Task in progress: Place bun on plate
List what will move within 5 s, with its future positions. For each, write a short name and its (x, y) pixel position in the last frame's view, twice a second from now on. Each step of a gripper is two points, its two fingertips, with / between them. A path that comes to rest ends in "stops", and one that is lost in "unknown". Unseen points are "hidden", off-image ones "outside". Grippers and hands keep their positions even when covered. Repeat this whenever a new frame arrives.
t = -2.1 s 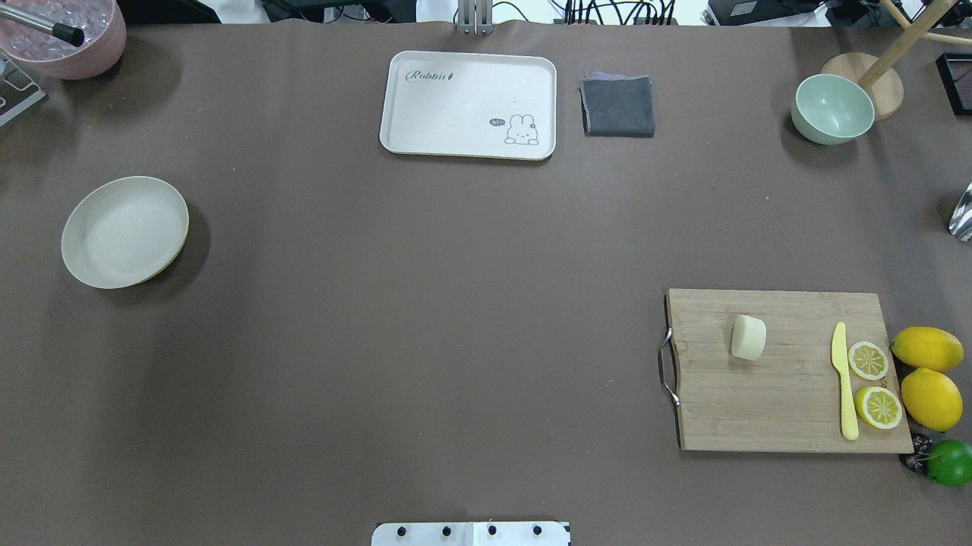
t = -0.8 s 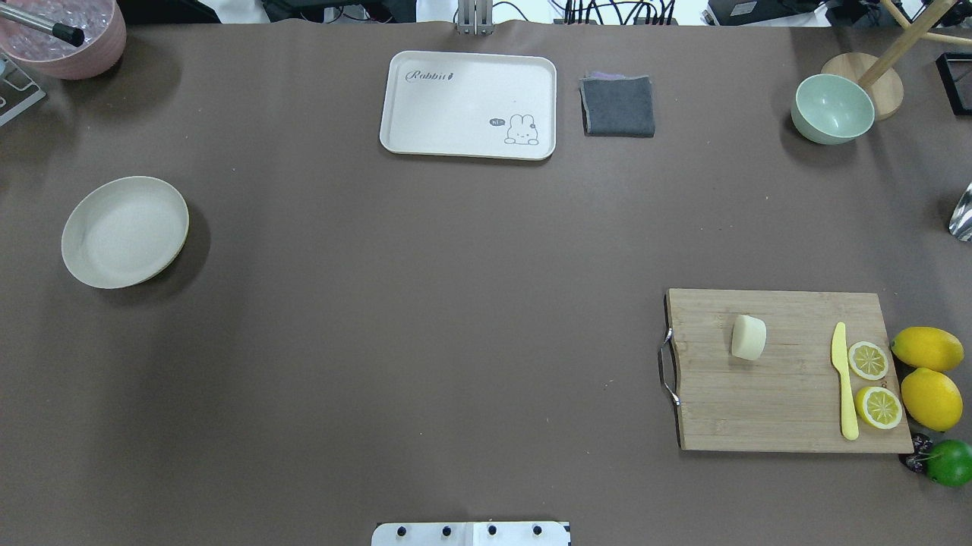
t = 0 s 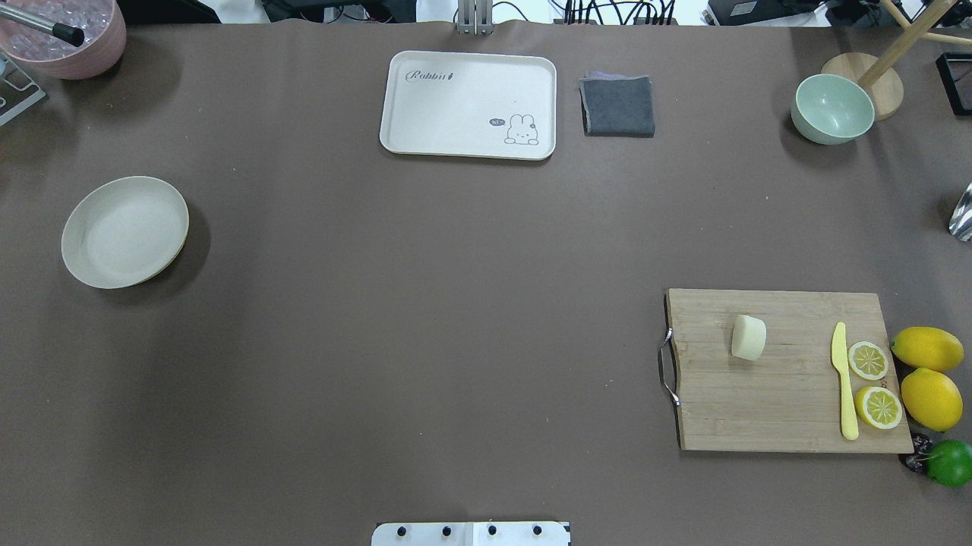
robot's left gripper: outside outside outside outside outside outside outside/(32, 188) (15, 207)/(64, 210) (39, 218)/(82, 223) (65, 230)/(90, 233) (82, 237)/(84, 238)

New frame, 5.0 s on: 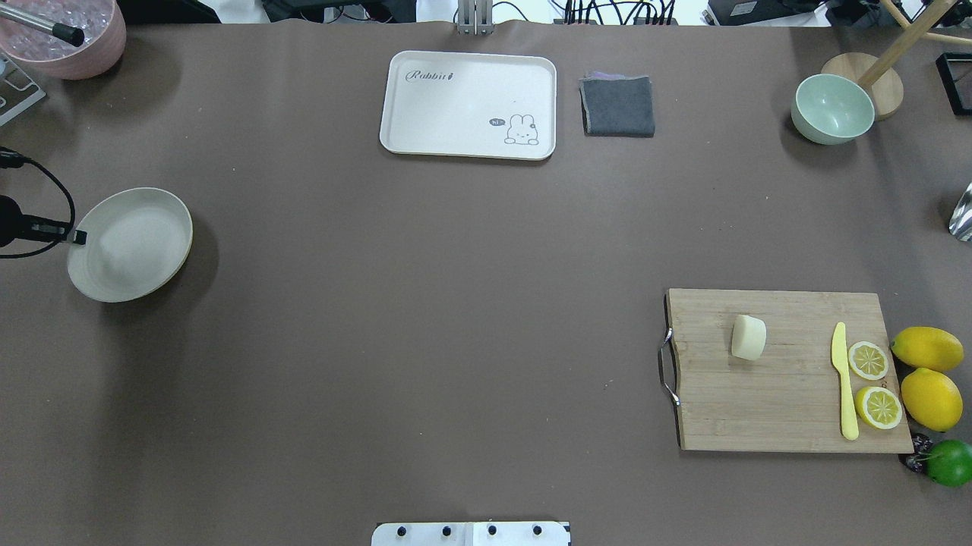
round white plate: (131, 244) (142, 206) (194, 151) (329, 156) (446, 208) (478, 250) (480, 273) stops
robot's left gripper: (82, 237)/(84, 237) (78, 197)/(81, 197) (131, 153)/(133, 153) (266, 167)/(269, 166) (384, 219)/(387, 218) (426, 277)/(429, 276) (420, 287)/(423, 286) (394, 285)/(426, 273) (374, 273)/(426, 255) stops
robot's right gripper: outside outside outside (819, 152)/(885, 155) (725, 211)/(788, 215) (697, 246)/(757, 249) (703, 263)/(763, 266) (718, 282)/(777, 284) (717, 320)/(775, 326) (721, 336)/(772, 343) (737, 339)/(767, 344)

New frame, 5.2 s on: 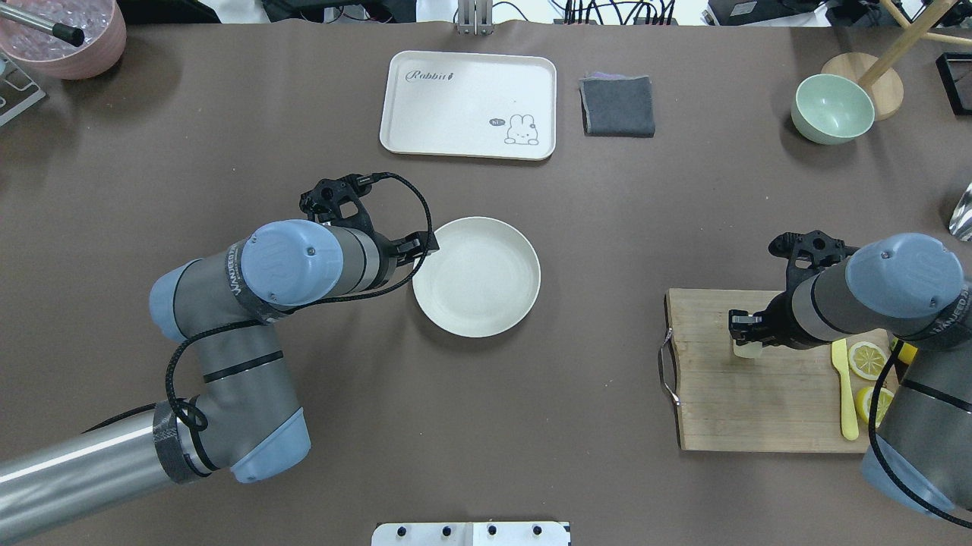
white steamed bun: (747, 337) (699, 303) (592, 273) (520, 263) (492, 268) (465, 273) stops
robot's left gripper: (374, 267)/(425, 248) (344, 261)/(397, 243) (297, 239)/(350, 220) (254, 213)/(308, 197) (236, 201)/(291, 185) (232, 198)/(287, 183) (220, 191)/(276, 180) (128, 145)/(189, 152) (59, 132)/(124, 139) outside/(8, 148) outside
robot's right gripper: (740, 338)/(757, 340) (711, 308)/(717, 309) (593, 273)/(599, 274) (498, 255)/(508, 256) (473, 265)/(487, 266) (452, 278)/(497, 281) (453, 257)/(511, 261) (578, 199)/(639, 200) (742, 165)/(804, 158) (946, 162)/outside outside

